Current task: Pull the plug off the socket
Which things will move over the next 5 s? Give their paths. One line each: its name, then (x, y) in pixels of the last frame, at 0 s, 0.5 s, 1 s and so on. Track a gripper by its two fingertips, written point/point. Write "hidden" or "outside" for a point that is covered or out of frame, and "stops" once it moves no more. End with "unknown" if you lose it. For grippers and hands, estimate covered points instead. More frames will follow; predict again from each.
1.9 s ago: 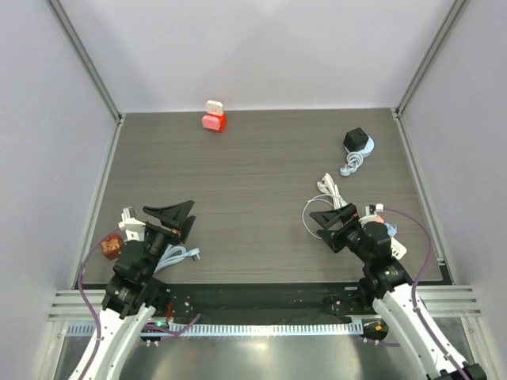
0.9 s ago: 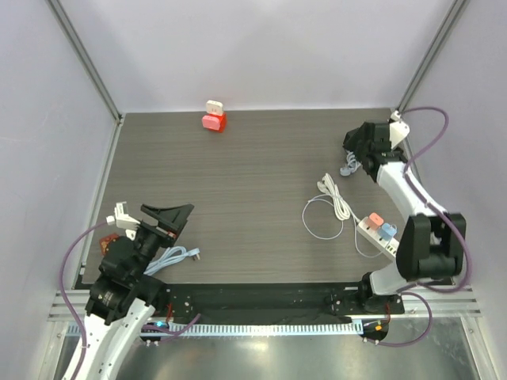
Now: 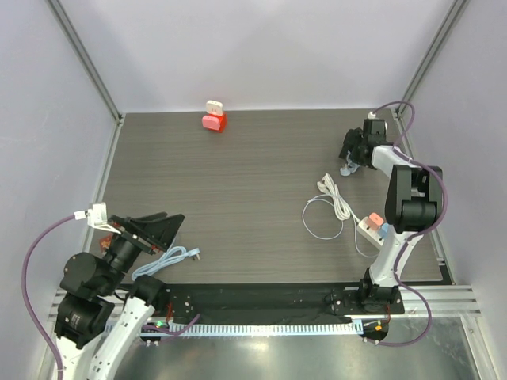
black cube adapter: (354, 139) (351, 135) (314, 132) (267, 170) (250, 205) (249, 213) (249, 214) (249, 215) (247, 217) stops
round blue socket: hidden (354, 140) (319, 138) (273, 172) (255, 204) hidden hidden hidden (254, 216) stops
robot's left gripper: (167, 212)/(183, 212) (169, 216)/(182, 216) (173, 221)/(185, 219) (185, 221)/(202, 214) (207, 228)/(230, 221) (225, 205)/(253, 208) (241, 203)/(265, 212) (243, 211)/(262, 218) (242, 213)/(258, 220) (239, 214)/(255, 220) (238, 214)/(253, 221)
robot's right gripper: (344, 157)/(366, 164) (346, 158)/(357, 162) (311, 148)/(322, 150) (269, 190)/(280, 188) (255, 236)/(271, 232) (274, 217)/(298, 216) (291, 221)/(315, 222) (285, 228)/(310, 230) (277, 225)/(299, 228) (260, 214)/(275, 219) (259, 217)/(270, 224)

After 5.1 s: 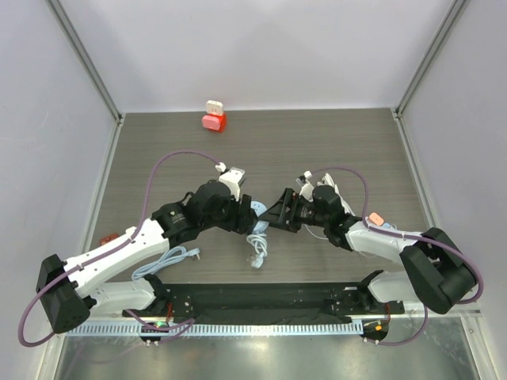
black cube adapter: (246, 218) (246, 218) (246, 225) (257, 207) (236, 216) (234, 227) (251, 242) (270, 260) (273, 256) (266, 251) (255, 248)
round blue socket: (255, 216) (256, 216) (255, 221) (264, 232) (274, 205) (268, 175) (265, 170) (262, 168) (263, 172) stops
robot's left gripper: (237, 215)/(253, 221) (238, 215)/(254, 220) (237, 221)/(252, 225) (247, 203)/(261, 208) (224, 211)/(239, 215) (223, 224)/(239, 227) (234, 228)/(249, 231) (265, 252)/(279, 253) (265, 253)/(279, 253) (251, 248)/(275, 248) (236, 232)/(262, 234)
robot's right gripper: (259, 217)/(269, 223) (261, 215)/(266, 219) (260, 220)/(265, 222) (271, 231)/(277, 233) (281, 205)/(286, 208) (275, 174)/(280, 177) (271, 164)/(276, 167) (268, 166)/(273, 169) (267, 173)/(275, 180) (265, 171)/(278, 179) (273, 165)/(291, 173)

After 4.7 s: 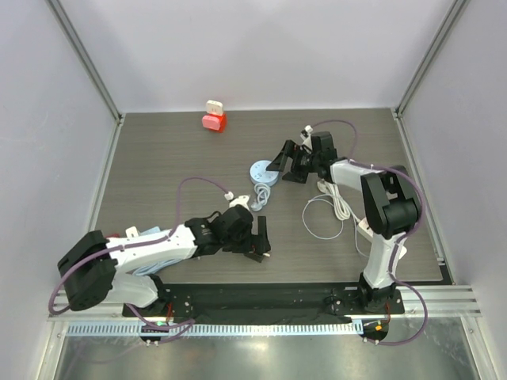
white power strip: (382, 238) (382, 238) (382, 238) (382, 238) (377, 237) (358, 229) (341, 224) stops
salmon pink plug: hidden (375, 221) (375, 221) (375, 221) (371, 219) (352, 211) (335, 204) stops
blue charger with cable: hidden (387, 231) (387, 231) (387, 231) (382, 230) (363, 222) (345, 215) stops
robot's left gripper: (244, 246)/(269, 246) (232, 224)/(258, 228) (248, 232)/(271, 239) (256, 238)/(277, 248) (258, 235)/(278, 246) (275, 230)/(297, 236) (289, 220)/(308, 228) (312, 200)/(337, 197) (327, 208)/(351, 198) (328, 211)/(343, 203) (328, 209)/(342, 201)
robot's right gripper: (268, 169)/(283, 177) (283, 170)/(303, 178) (351, 178)/(373, 196) (392, 205)/(408, 230) (382, 218)/(393, 245) (362, 207)/(370, 232) (338, 204)/(350, 227) (365, 202)/(383, 225) (372, 208)/(392, 231) stops

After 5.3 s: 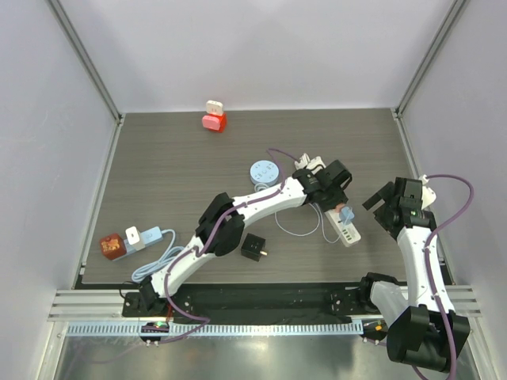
white power strip: (341, 224) (335, 226) (333, 227) (325, 228) (320, 229) (315, 226) (322, 226) stops
salmon pink plug: (338, 206) (331, 207) (330, 206) (325, 207) (320, 207) (315, 205) (310, 192) (284, 201) (247, 231) (233, 242) (226, 244)
blue charger with cable: (346, 215) (334, 218) (330, 220) (321, 220) (314, 221) (310, 219) (317, 217) stops
robot's left gripper: (335, 206)/(343, 201) (328, 208)/(336, 206) (323, 207)/(329, 206) (315, 208)/(320, 207) (315, 209)/(319, 208) (309, 205)/(313, 205) (306, 188)/(310, 187) (265, 174)/(270, 175) (232, 234)/(237, 234) (231, 244)/(236, 243) (218, 241)/(223, 240)
robot's right gripper: (368, 207)/(389, 230) (353, 206)/(374, 225) (330, 215)/(349, 228) (318, 225)/(336, 234) (311, 236)/(328, 243) (310, 233)/(317, 237) (317, 231)/(324, 236) (320, 235)/(327, 240) stops

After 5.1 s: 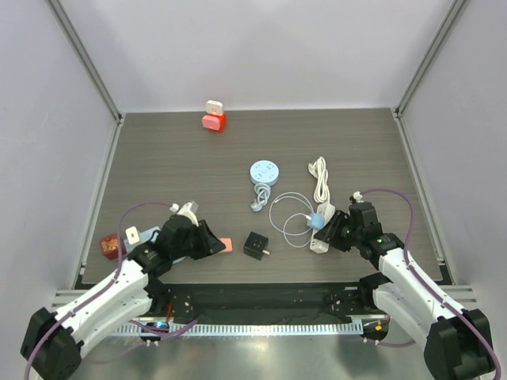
white power strip: (322, 228) (321, 229) (320, 230) (318, 230) (318, 230) (319, 229) (321, 227) (325, 214) (321, 187) (307, 176) (307, 180)
blue charger with cable: (316, 221) (315, 222) (313, 223) (312, 224) (312, 224) (311, 220) (310, 214) (306, 218) (298, 237) (292, 248) (292, 242)
robot's left gripper: (219, 247)/(224, 245) (220, 243)/(234, 240) (270, 205)/(284, 208) (298, 215)/(313, 219) (304, 225)/(317, 226) (310, 227)/(317, 227) (303, 221)/(308, 221) (299, 217)/(305, 217) (295, 247)/(300, 248) (279, 245)/(295, 249) (264, 209)/(282, 211)
robot's right gripper: (316, 236)/(324, 240) (316, 236)/(323, 240) (314, 238)/(321, 242) (312, 238)/(320, 242) (312, 238)/(320, 242) (313, 238)/(320, 241) (313, 234)/(320, 238) (318, 232)/(326, 236) (315, 184)/(323, 188) (298, 186)/(305, 189) (295, 183)/(310, 189)

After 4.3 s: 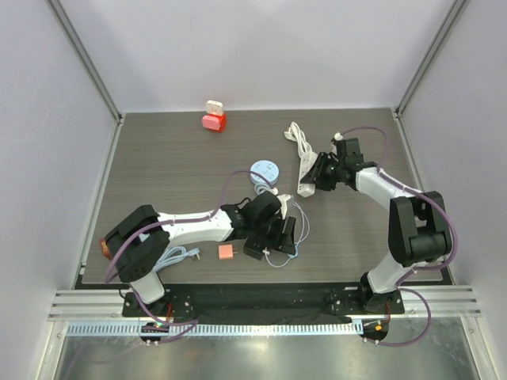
white power strip: (307, 174) (307, 179) (307, 183) stops
blue charger with cable: (292, 250) (292, 244) (292, 238) (292, 237) (292, 237) (292, 237) hidden hidden (292, 237) stops
light blue power strip: (136, 243) (136, 243) (136, 243) (136, 243) (136, 243) (136, 243) (136, 243) (138, 243) (159, 233) (172, 218) (172, 218)
red-brown cube plug: (113, 246) hidden hidden hidden hidden hidden hidden hidden (144, 250) (157, 234) (157, 234)
small white charger: hidden hidden hidden hidden hidden hidden hidden hidden (163, 239) (176, 226) (176, 226)
robot's left gripper: (282, 248)/(295, 252) (278, 228)/(295, 233) (227, 195)/(249, 192) (170, 225)/(197, 213) (131, 235)/(152, 214) (128, 238)/(149, 217) (128, 241)/(151, 221) (129, 242)/(153, 223) (148, 230)/(173, 217) (160, 227)/(184, 217) (160, 223)/(182, 214)
robot's right gripper: (303, 181)/(310, 185) (297, 186)/(305, 189) (299, 177)/(322, 185) (301, 173)/(324, 179) (205, 217)/(225, 210) (175, 245)/(190, 240) (165, 244)/(179, 240) (170, 233)/(171, 233) (189, 221)/(191, 221) (200, 210)/(206, 209) (197, 213)/(212, 205)

